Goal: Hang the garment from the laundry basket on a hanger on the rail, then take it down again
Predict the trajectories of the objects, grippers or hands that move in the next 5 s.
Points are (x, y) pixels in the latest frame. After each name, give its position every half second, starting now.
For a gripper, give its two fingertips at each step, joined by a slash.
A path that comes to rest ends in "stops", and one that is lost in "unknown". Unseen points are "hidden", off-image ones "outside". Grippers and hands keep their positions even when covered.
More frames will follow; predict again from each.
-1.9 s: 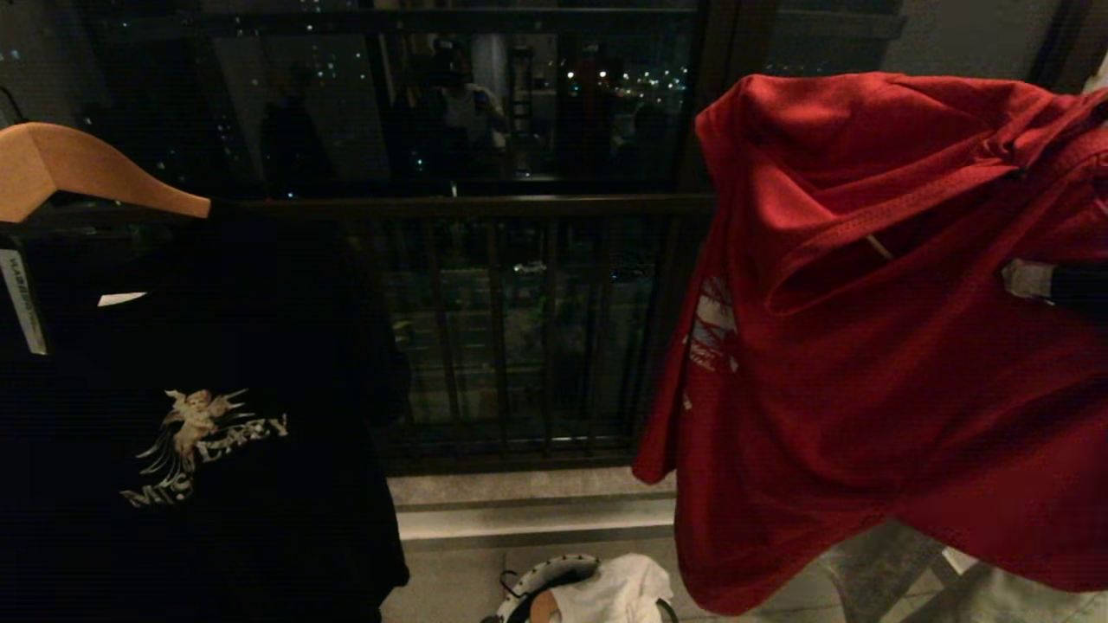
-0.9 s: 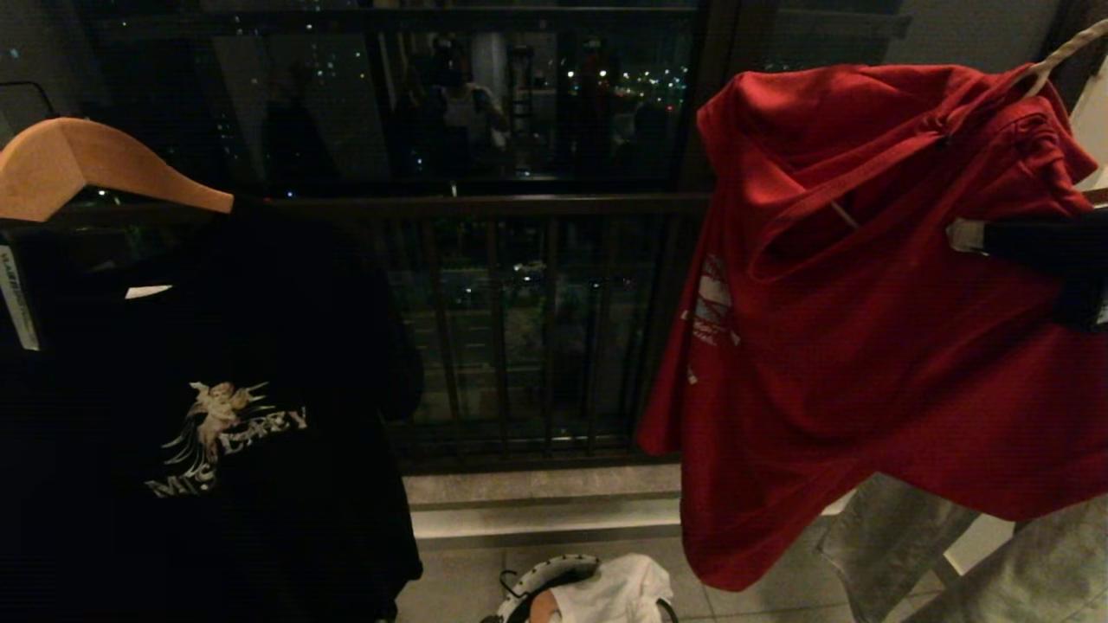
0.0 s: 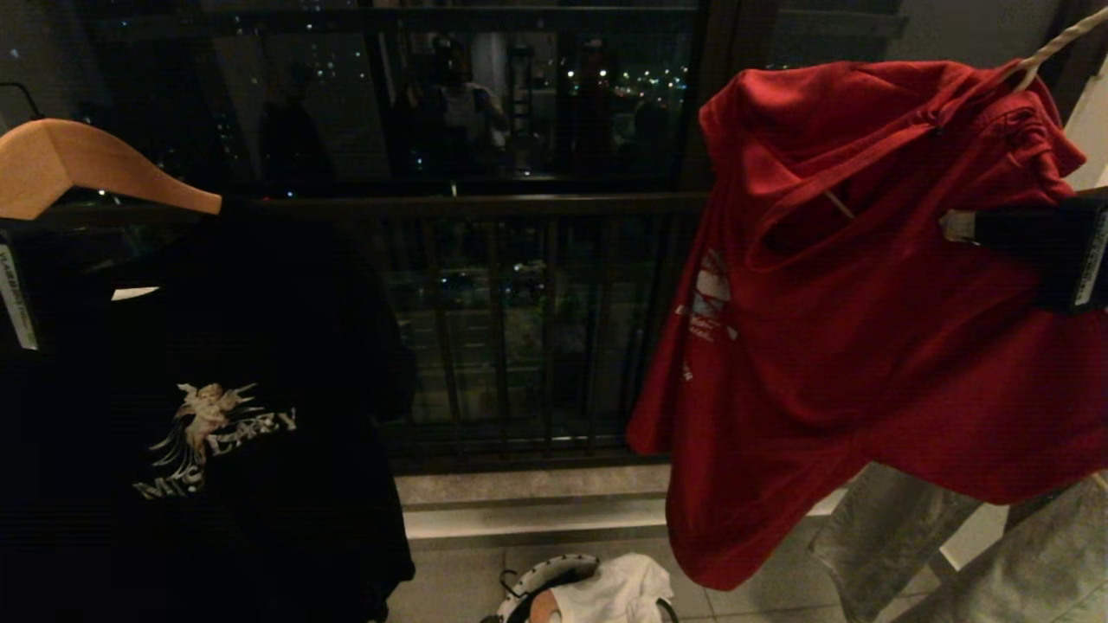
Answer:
red printed T-shirt: (879, 308) (871, 292) (841, 294) (832, 295) (834, 294) (826, 306) (845, 319) (872, 334) (898, 345) (904, 356) (907, 371)
white wire hanger: (944, 208) (927, 200) (900, 201) (889, 206) (883, 208) (881, 211) (894, 207) (912, 203) (929, 200) stops
robot's left gripper: (118, 229)/(124, 229) (118, 229)/(124, 229) (117, 229)/(124, 229) (117, 229)/(123, 229) (117, 229)/(124, 229) (117, 229)/(124, 229) (117, 229)/(123, 229) (119, 231)/(126, 231) (122, 232)/(128, 233) (136, 238)/(142, 238) (150, 242)/(156, 243)
robot's right gripper: (965, 222)/(973, 221) (944, 206)/(952, 205) (911, 202)/(918, 201) (894, 214)/(901, 213) (891, 223)/(898, 222) (882, 224)/(916, 220) (870, 237)/(953, 226) (913, 235)/(1022, 222) (981, 204)/(1103, 195) (1078, 143)/outside outside

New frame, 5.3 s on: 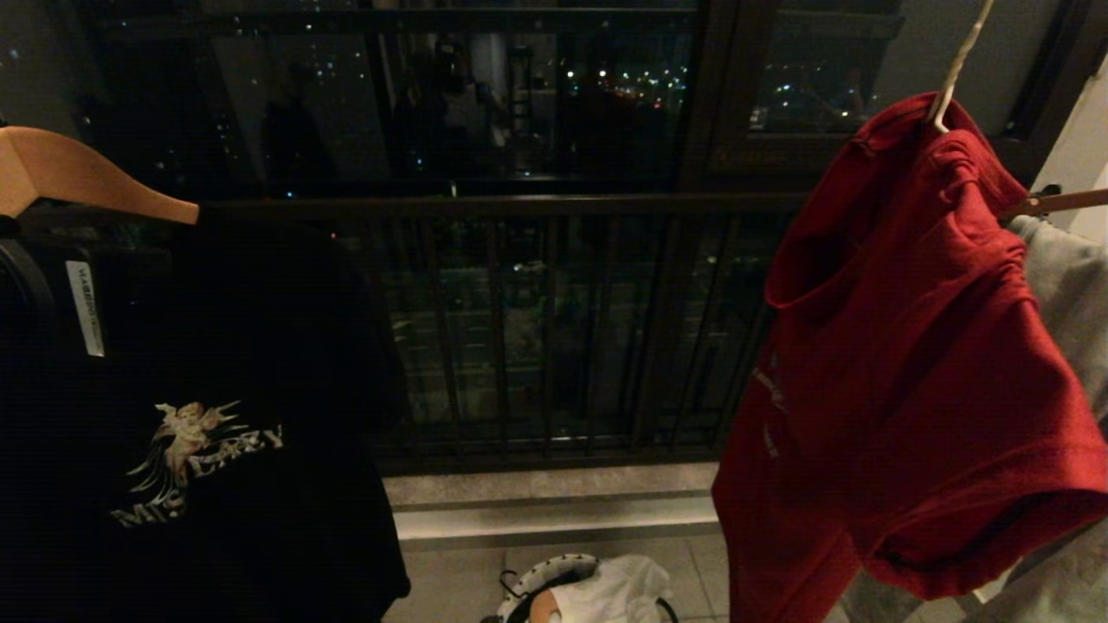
red printed T-shirt: (900, 372) (821, 337) (793, 336) (796, 344) (805, 341) (814, 360) (817, 360) (816, 356) (815, 353) (822, 353) (846, 357)
white wire hanger: (919, 199) (869, 192) (847, 188) (849, 193) (862, 197) (882, 203) (887, 199) (881, 197) (875, 195) (876, 194) (892, 196)
robot's left gripper: (166, 249)/(172, 250) (183, 264)/(189, 264) (206, 263)/(212, 264) (286, 251)/(291, 252) (296, 255)/(301, 255) (289, 248)/(294, 248) (291, 251)/(295, 252) (292, 252)/(296, 253) (288, 250)/(293, 250) (278, 242)/(283, 242) (276, 241)/(280, 241)
robot's right gripper: outside outside (1101, 197)/(1102, 197) (1025, 210)/(1027, 210) (895, 145)/(897, 145) (785, 158)/(788, 157) (829, 184)/(831, 183) (920, 171)/(923, 170) (860, 162)/(956, 123) (810, 218)/(945, 156) (850, 218)/(1011, 151)

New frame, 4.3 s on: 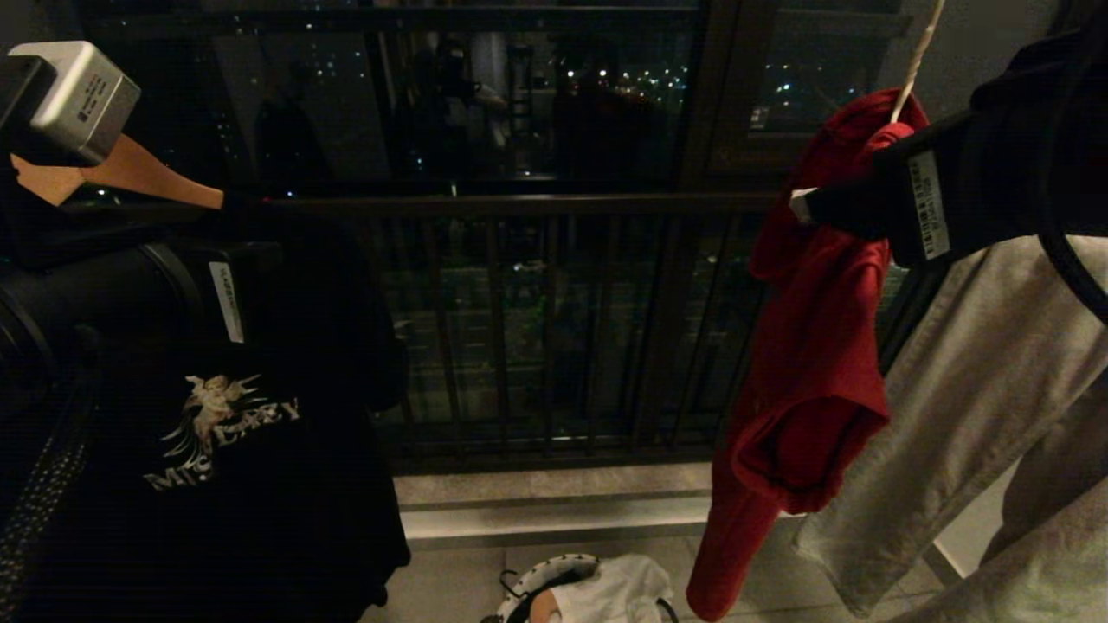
red printed T-shirt: (814, 351) (838, 356) (862, 360) (881, 361) (888, 353) (880, 342) (881, 345) (873, 341) (891, 352) (909, 365) (886, 388)
white wire hanger: (871, 194) (886, 196) (902, 198) (910, 198) (903, 194) (901, 198) (912, 200) (916, 205) (933, 205) (927, 201) (921, 204)
robot's left gripper: (281, 244)/(286, 244) (275, 240)/(280, 241) (276, 243)/(281, 243) (276, 243)/(281, 244) (277, 244)/(282, 245) (278, 245)/(282, 245) (281, 248)/(286, 249) (288, 255)/(293, 256) (319, 273)/(323, 273) (417, 238)/(421, 239) (544, 179)/(549, 180)
robot's right gripper: (811, 205)/(937, 147) (835, 220)/(987, 154) (876, 226)/(1044, 159) (907, 224)/(1080, 162) (934, 240)/(1106, 179) (915, 261)/(1070, 211) (892, 263)/(1026, 228) (921, 259)/(1001, 237) (964, 246)/(980, 242) (975, 239)/(986, 234) (988, 238)/(999, 233)

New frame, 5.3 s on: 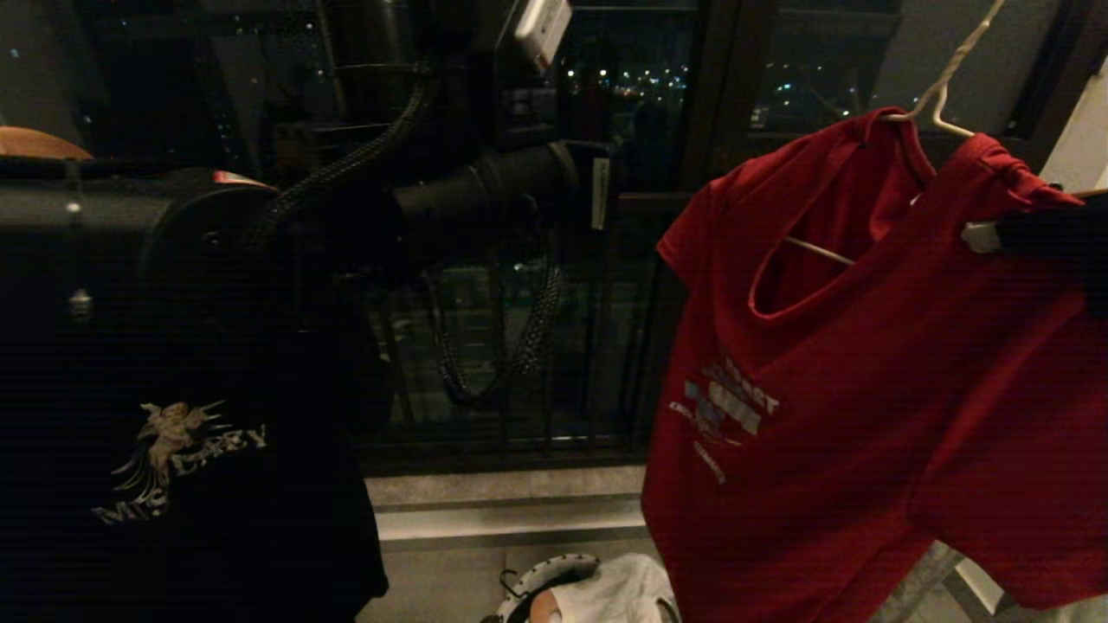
robot's left gripper: (601, 156)/(636, 160) (679, 161)/(757, 170) (718, 202)/(815, 215) (730, 215)/(833, 233) (694, 186)/(803, 193) (637, 221)/(748, 226) (548, 275)/(657, 292) (493, 281)/(513, 282) (480, 263)/(484, 264) stops
robot's right gripper: (985, 236)/(995, 231) (985, 231)/(995, 226) (982, 231)/(992, 226) (982, 232)/(992, 226) (981, 233)/(991, 228) (980, 236)/(989, 231) (974, 240)/(983, 235) (978, 243)/(988, 238) (967, 252)/(1011, 229) (975, 296)/(1063, 245) (1045, 376)/outside

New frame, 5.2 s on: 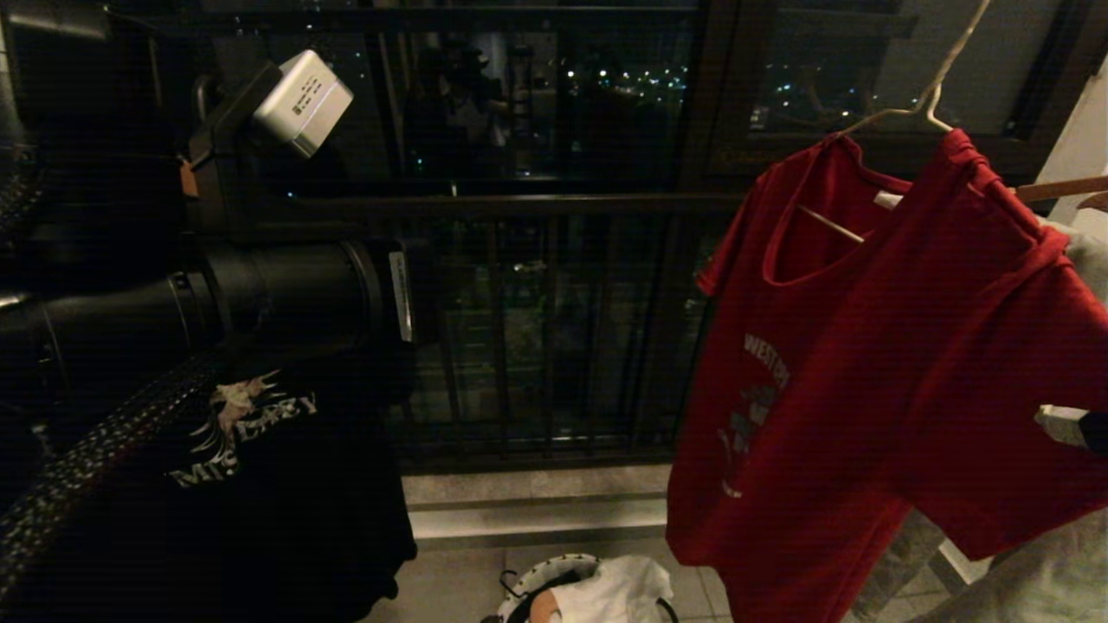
red printed T-shirt: (900, 379) (904, 382) (884, 382) (877, 383) (889, 386) (901, 389) (901, 394) (899, 398) (896, 401) stops
robot's left gripper: (481, 266)/(485, 266) (479, 263)/(483, 263) (479, 260)/(482, 260) (471, 238)/(474, 238) (470, 237)/(474, 237) (471, 239)/(475, 238) (470, 238)/(474, 238) (468, 234)/(472, 234) (466, 230)/(470, 230) stops
robot's right gripper: (1062, 413)/outside outside outside outside outside outside outside outside outside outside outside

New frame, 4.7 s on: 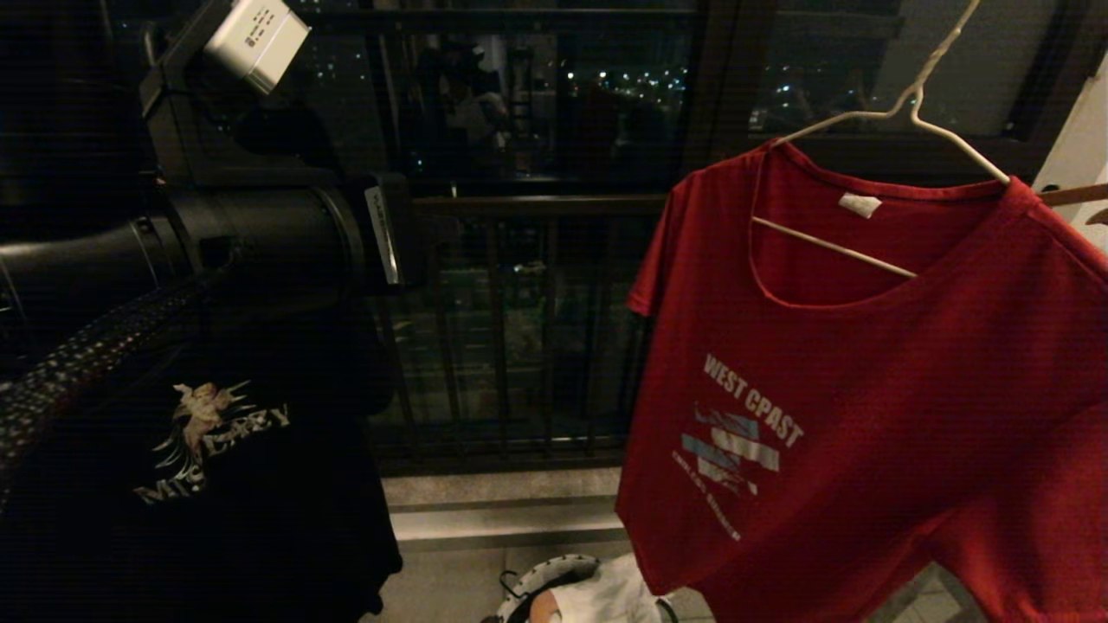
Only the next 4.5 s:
red printed T-shirt: (888, 398) (889, 395) (890, 392) (885, 393) (880, 396) (876, 395) stops
robot's left gripper: (464, 221)/(467, 220) (458, 240)/(462, 239) (347, 340)/(350, 341) outside outside outside outside outside stops

